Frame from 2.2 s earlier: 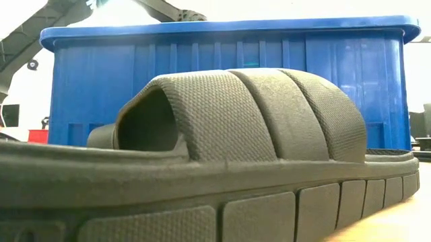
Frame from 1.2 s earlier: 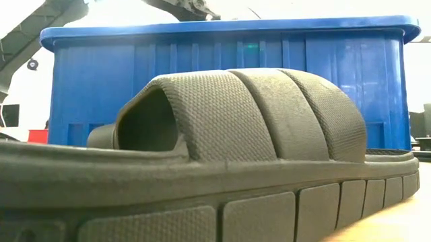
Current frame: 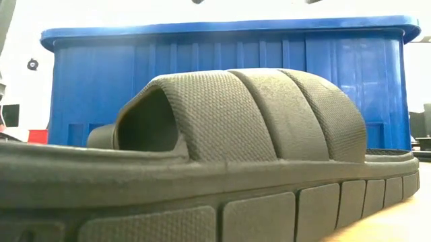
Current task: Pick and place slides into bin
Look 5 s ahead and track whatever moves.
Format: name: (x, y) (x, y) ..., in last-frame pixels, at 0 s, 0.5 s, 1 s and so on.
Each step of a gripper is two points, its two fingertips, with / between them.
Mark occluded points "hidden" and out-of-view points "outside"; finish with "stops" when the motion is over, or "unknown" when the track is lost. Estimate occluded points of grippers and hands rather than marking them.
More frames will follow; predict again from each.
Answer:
left gripper: (197, 3)/(219, 0) outside outside outside outside (135, 28)/(205, 0) (120, 40)/(197, 0) (123, 56)/(199, 21) (141, 69)/(214, 44) (150, 84)/(223, 59) (124, 107)/(192, 86)
right gripper: (307, 3)/(340, 0) (295, 11)/(343, 14) (293, 12)/(341, 17) (293, 13)/(341, 17) (291, 15)/(339, 19) (285, 24)/(325, 28) (285, 31)/(310, 33) (287, 34)/(301, 35) (290, 35)/(300, 36) stops

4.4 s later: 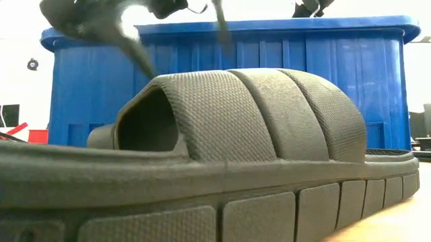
dark gray slide sandal: (128, 155) (128, 155) (127, 155) (123, 155) (114, 152) (113, 129) (123, 68) (125, 27) hidden hidden hidden
left gripper: (154, 79)/(228, 55) (131, 103)/(199, 79) (102, 124)/(172, 109) (94, 136)/(166, 127) (74, 138)/(132, 125) (59, 124)/(93, 115) (54, 101)/(66, 101) outside outside (219, 15)/(227, 10) (187, 33)/(195, 29)
right gripper: (292, 35)/(300, 36) (293, 35)/(301, 36) (293, 35)/(301, 36) (293, 35)/(301, 36) (293, 35)/(301, 36) (293, 35)/(301, 36) (293, 35)/(301, 36) (288, 32)/(305, 33) (279, 17)/(307, 19) (279, 0)/(304, 6) outside

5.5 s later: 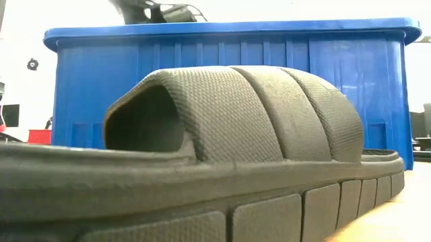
left gripper: (155, 50)/(164, 48) outside outside outside outside (168, 47)/(195, 44) outside outside outside outside outside
right gripper: outside outside outside outside outside outside outside outside (293, 3)/(327, 5) (293, 18)/(335, 15) (292, 26)/(336, 20)

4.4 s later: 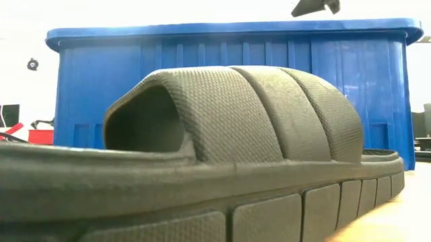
dark gray slide sandal: (201, 167) (201, 167) (201, 167) (201, 167) (203, 167) (214, 167) (225, 167) (251, 163) (252, 163) (303, 152) (309, 101)
left gripper: outside outside outside (207, 31)/(244, 19) (214, 21)/(232, 5) (201, 61)/(227, 29) (188, 101)/(223, 52) (188, 130)/(225, 73) (210, 145)/(250, 73) (264, 137)/(273, 83) outside
right gripper: (293, 16)/(335, 13) (292, 26)/(337, 19) (294, 30)/(332, 25) (297, 33)/(322, 31) (301, 35)/(311, 36) stops

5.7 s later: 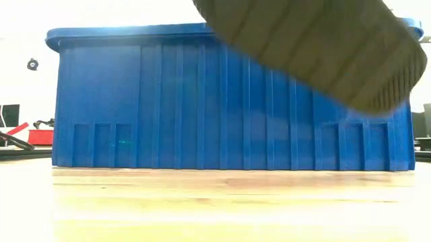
dark gray slide sandal: (317, 30) hidden hidden hidden (244, 1) (220, 13) (196, 30) (185, 44) hidden hidden hidden
left gripper: outside outside outside outside outside (191, 15)/(199, 11) (184, 27)/(192, 23) (171, 48)/(181, 45) (160, 69)/(171, 67) (158, 95)/(175, 93) (158, 110)/(189, 108)
right gripper: (301, 35)/(310, 36) (301, 35)/(310, 36) (301, 35)/(310, 36) (301, 35)/(310, 36) (299, 35)/(309, 36) (294, 34)/(306, 35) (291, 33)/(304, 34) stops

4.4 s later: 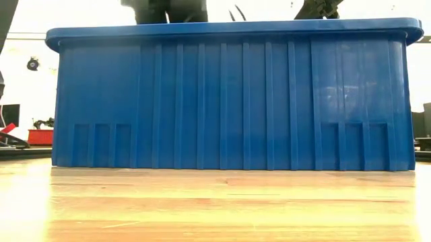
left gripper: (158, 91)/(172, 89) (158, 111)/(189, 109) (158, 108)/(191, 107) (162, 84)/(192, 84) (170, 44)/(192, 48) (182, 10)/(220, 9) outside outside (90, 1)/(72, 24) (99, 6)/(77, 24) (100, 0)/(84, 16)
right gripper: (290, 32)/(304, 34) (290, 32)/(304, 34) (290, 32)/(304, 34) (290, 32)/(304, 34) (290, 32)/(304, 34) (289, 32)/(310, 32) (283, 17)/(323, 19) (284, 2)/(323, 8) (290, 0)/(321, 4) outside (345, 0)/(353, 20)

